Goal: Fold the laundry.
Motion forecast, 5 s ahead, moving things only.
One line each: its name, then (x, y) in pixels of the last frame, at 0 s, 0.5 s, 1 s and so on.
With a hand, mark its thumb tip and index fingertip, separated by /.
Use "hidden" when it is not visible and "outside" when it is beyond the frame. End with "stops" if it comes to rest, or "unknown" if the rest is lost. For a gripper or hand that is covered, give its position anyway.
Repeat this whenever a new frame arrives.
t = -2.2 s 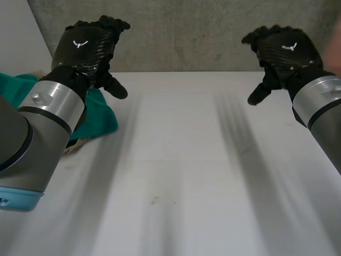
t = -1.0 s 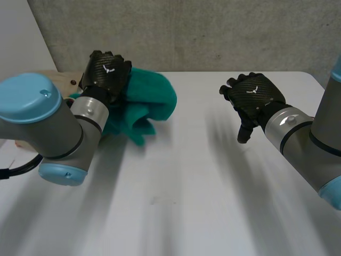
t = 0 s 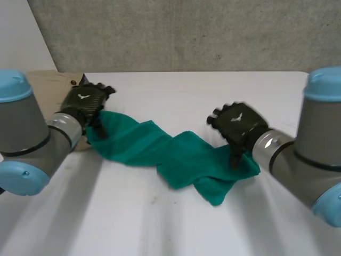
green towel: (170, 155) (167, 154) (168, 156) (169, 156) (169, 156) (169, 156) (170, 156) (170, 156) (178, 113) (186, 70) (189, 57)
khaki shorts: (49, 111) (49, 111) (38, 103) (49, 116) (44, 114) (43, 114) (43, 116) stops
left robot hand: (103, 136)/(113, 91) (63, 146)/(70, 115) outside (59, 130)/(70, 86) (62, 138)/(69, 105) (79, 146)/(86, 118) (105, 155)/(116, 126) (131, 163)/(145, 133) (119, 117)/(129, 93) (107, 71)/(113, 53) (99, 57)/(104, 38)
right robot hand: (234, 166)/(209, 121) (221, 188)/(196, 145) (222, 185)/(198, 141) (223, 183)/(198, 139) (223, 184)/(198, 140) (227, 181)/(204, 142) (234, 175)/(214, 145) (241, 170)/(224, 148) (250, 120)/(236, 101) (259, 71)/(247, 54) (265, 57)/(251, 37)

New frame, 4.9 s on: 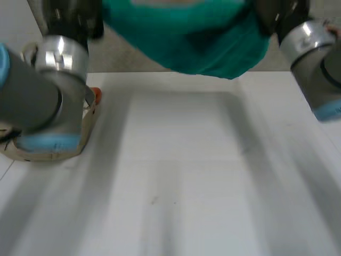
green towel: (192, 36) (178, 138) (175, 159) (175, 156) (175, 151) (170, 148) (164, 144) (157, 141) (169, 147) (192, 159) (182, 70)
left robot hand: (97, 34)/(100, 20) (105, 151)/(117, 110) (116, 169)/(130, 135) (108, 145)/(121, 118) (95, 118)/(107, 94) (88, 97)/(98, 75) (81, 82)/(89, 60) (72, 81)/(79, 61) (74, 96)/(82, 78) (82, 124)/(94, 105) outside
right robot hand: (266, 32)/(256, 16) (259, 157)/(234, 119) (261, 183)/(237, 138) (277, 187)/(252, 144) (295, 191)/(268, 152) (274, 203)/(248, 161) (246, 212)/(223, 167) (234, 201)/(219, 163) (257, 171)/(247, 145) (304, 129)/(294, 118) outside

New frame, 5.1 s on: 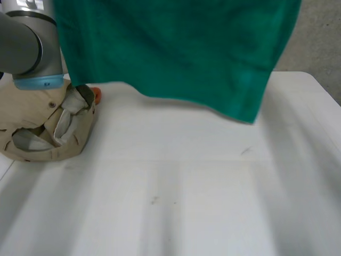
green towel: (178, 47) (147, 88) (144, 104) (123, 109) (136, 110) (141, 114) (178, 134) (188, 158) (186, 163) (184, 77) (184, 85)
left robot hand: outside (90, 65)/(96, 44) (100, 33)/(108, 9) (67, 2)/(77, 0) (65, 1)/(78, 0) (56, 15)/(67, 3) (69, 74)/(77, 53) (96, 117)/(103, 100) (100, 124)/(107, 107) outside (95, 91)/(100, 74)
right robot hand: outside (272, 119)/(261, 80) (200, 126)/(197, 81) (208, 119)/(204, 112) (199, 139)/(190, 109) (238, 112)/(230, 91) (297, 82)/(289, 74) (279, 141)/(267, 125) (280, 156)/(270, 145) outside (283, 80)/(278, 68)

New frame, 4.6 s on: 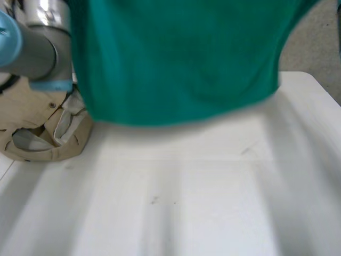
green towel: (184, 56) (184, 93) (192, 111) (201, 129) (193, 114) (184, 99) (181, 111) (170, 105) (159, 100) (191, 136) (216, 163)
left robot hand: outside (95, 91)/(100, 74) (96, 93)/(102, 78) (97, 96)/(104, 82) (100, 110)/(107, 93) (102, 130)/(110, 109) (102, 137)/(115, 115) (111, 96)/(124, 70) (94, 76)/(104, 51) (91, 122)/(100, 102) (96, 155)/(104, 140)
right robot hand: outside (283, 80)/(278, 68) (289, 89)/(282, 78) (295, 97)/(286, 88) (282, 109)/(271, 94) (272, 126)/(259, 103) (264, 157)/(251, 114) (201, 142)/(197, 101) (244, 119)/(241, 104) (305, 133)/(304, 120) (331, 142)/(326, 127)

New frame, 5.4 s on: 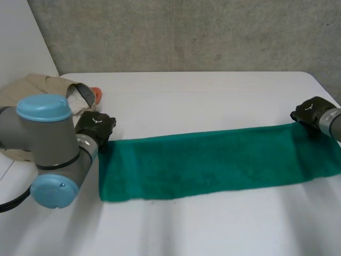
left robot hand: (103, 147)/(110, 134) (116, 143)/(125, 101) (114, 159)/(122, 122) (113, 167)/(121, 137) (113, 166)/(122, 141) (115, 170)/(124, 140) (115, 165)/(123, 139) (114, 160)/(123, 138) (114, 174)/(123, 145) (115, 173)/(124, 144) (115, 169)/(124, 143)
right robot hand: (311, 133)/(297, 121) (319, 128)/(306, 92) (315, 143)/(298, 109) (311, 151)/(294, 122) (308, 149)/(296, 128) (308, 147)/(295, 128) (310, 147)/(294, 124) (311, 147)/(294, 120) (309, 151)/(293, 124) (309, 154)/(292, 127) (309, 155)/(291, 128)

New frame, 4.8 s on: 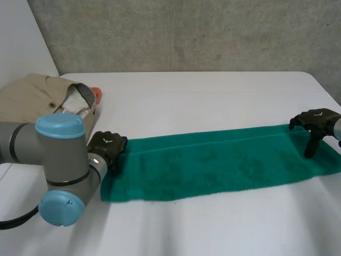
green towel: (216, 162) (216, 162) (216, 162) (216, 162) (216, 162) (217, 162) (223, 161) (233, 163) (226, 166) (218, 170) (225, 170)
left robot hand: (116, 172)/(125, 143) (115, 165)/(124, 142) (116, 175)/(125, 145) (117, 172)/(125, 140) (118, 175)/(127, 141) (119, 198)/(131, 162) (118, 191)/(128, 162) (119, 178)/(130, 135) (124, 166)/(135, 123) (149, 162)/(163, 117) (159, 171)/(174, 127)
right robot hand: (309, 155)/(291, 128) (309, 156)/(291, 129) (308, 158)/(291, 130) (308, 157)/(291, 130) (313, 157)/(295, 129) (330, 159)/(311, 130) (331, 160)/(323, 146) (305, 152)/(300, 140) (233, 146)/(217, 129) (247, 167)/(225, 128) (286, 177)/(273, 155)

